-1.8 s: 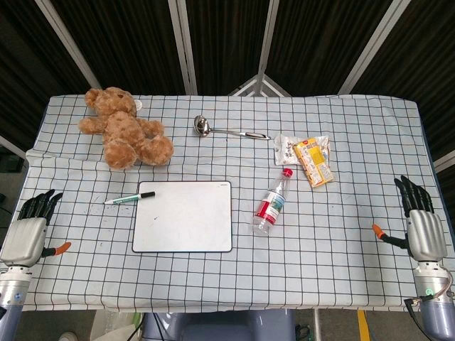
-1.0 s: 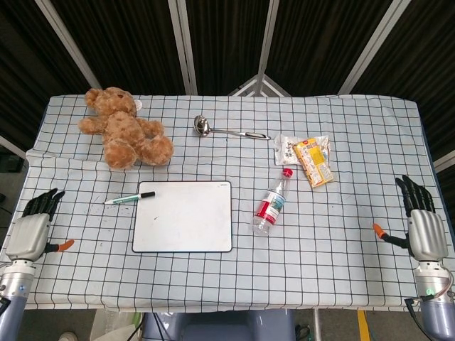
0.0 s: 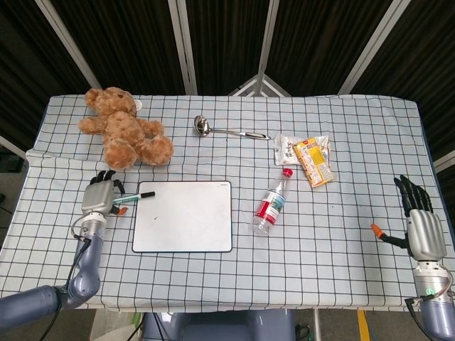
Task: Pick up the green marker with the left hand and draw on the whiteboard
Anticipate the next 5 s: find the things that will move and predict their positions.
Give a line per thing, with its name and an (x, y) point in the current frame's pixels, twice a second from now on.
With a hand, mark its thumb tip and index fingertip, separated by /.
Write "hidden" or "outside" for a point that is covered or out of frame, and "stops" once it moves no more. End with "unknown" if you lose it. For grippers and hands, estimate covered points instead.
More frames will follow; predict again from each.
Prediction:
green marker with black cap: (130, 198) (130, 198) (130, 198) (133, 199) (145, 200) (164, 200) (187, 202) (199, 207) (203, 208) (198, 205) (182, 196)
left robot hand: (127, 209)/(124, 193) (133, 203)/(129, 190) (137, 203)/(135, 193) (142, 201)/(140, 196) (154, 202)/(152, 196) (173, 201)/(171, 194) (194, 202)/(192, 196) (206, 208)/(204, 201) (211, 208)/(208, 202) (205, 205)/(203, 199) (190, 196)/(188, 190)
right robot hand: (372, 224)/(395, 178) (371, 225)/(393, 178) (372, 225)/(395, 178) (378, 226)/(403, 179) stops

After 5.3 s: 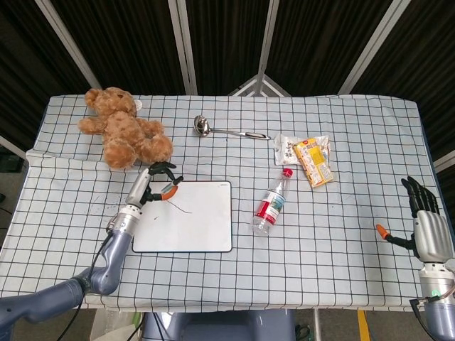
green marker with black cap: (169, 187) (169, 188) (181, 198) (183, 198) (184, 198) (185, 198) (183, 200) (179, 203) (173, 195) (153, 197) (125, 205)
left robot hand: (177, 186)/(174, 180) (177, 188)/(173, 181) (187, 198)/(184, 192) (191, 199)/(188, 192) (191, 198)/(189, 192) (192, 199)/(190, 193) (190, 200)/(187, 194) (185, 203)/(182, 197) (180, 195)/(177, 188) (161, 199)/(158, 192) (133, 209)/(132, 202)

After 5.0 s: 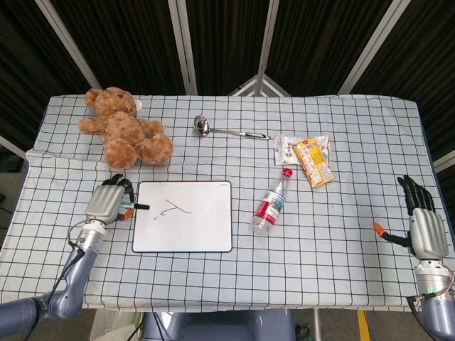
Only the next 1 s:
green marker with black cap: (125, 205) (114, 210) (129, 195)
left robot hand: (133, 209)/(132, 202) (130, 216)/(124, 210) (134, 220)/(136, 197)

